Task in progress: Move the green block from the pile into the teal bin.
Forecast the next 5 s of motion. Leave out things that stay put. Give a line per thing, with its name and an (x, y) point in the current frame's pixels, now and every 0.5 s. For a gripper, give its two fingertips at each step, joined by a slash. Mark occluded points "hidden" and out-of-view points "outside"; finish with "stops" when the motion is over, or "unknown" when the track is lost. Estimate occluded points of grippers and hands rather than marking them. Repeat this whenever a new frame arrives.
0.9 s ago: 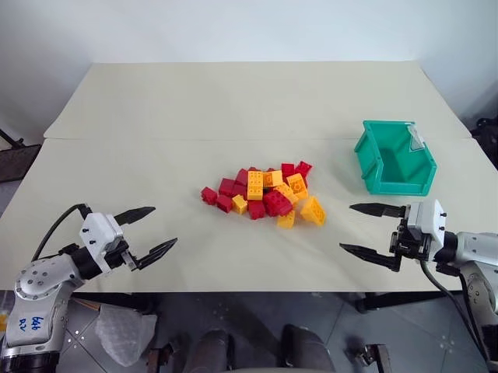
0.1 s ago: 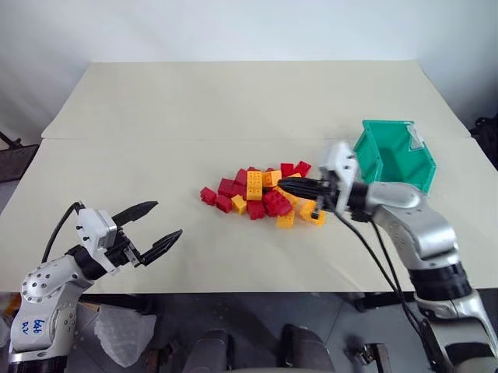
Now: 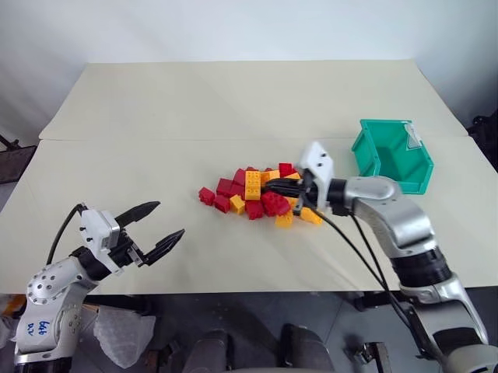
green block: hidden hidden (248, 183) (246, 183) (245, 183) (245, 183) (246, 167) (312, 157) (411, 147) (395, 149) hidden
long yellow block: (253, 185) (231, 189) (208, 194) (197, 197) (196, 197) (198, 197) (198, 197) (200, 196) (200, 197) (204, 196) (206, 194)
small yellow block: (237, 204) (230, 208) (223, 213) (218, 216) (218, 216) (218, 216) (218, 216) (221, 215) (220, 214) (224, 214) (226, 214)
small red block: (206, 196) (197, 201) (188, 207) (183, 210) (182, 210) (183, 210) (183, 210) (186, 209) (185, 208) (189, 207) (191, 207)
small red block: (222, 204) (214, 208) (206, 213) (201, 216) (200, 216) (202, 215) (202, 215) (204, 214) (203, 213) (207, 212) (209, 213)
left gripper: (161, 202)/(185, 229) (163, 202)/(188, 229) (165, 202)/(190, 229) (166, 202)/(192, 228) (166, 203)/(192, 228) (168, 203)/(195, 228) (169, 203)/(195, 228) (182, 194)/(205, 224) (199, 183)/(219, 217) (198, 186)/(218, 219) (175, 195)/(196, 226)
right gripper: (265, 183)/(265, 186) (264, 185)/(263, 188) (263, 187)/(262, 190) (259, 185)/(256, 190) (247, 178)/(240, 189) (241, 177)/(233, 189) (246, 162)/(237, 172) (322, 153)/(304, 162) (422, 144)/(399, 149) (401, 151)/(379, 162) (376, 179)/(354, 211)

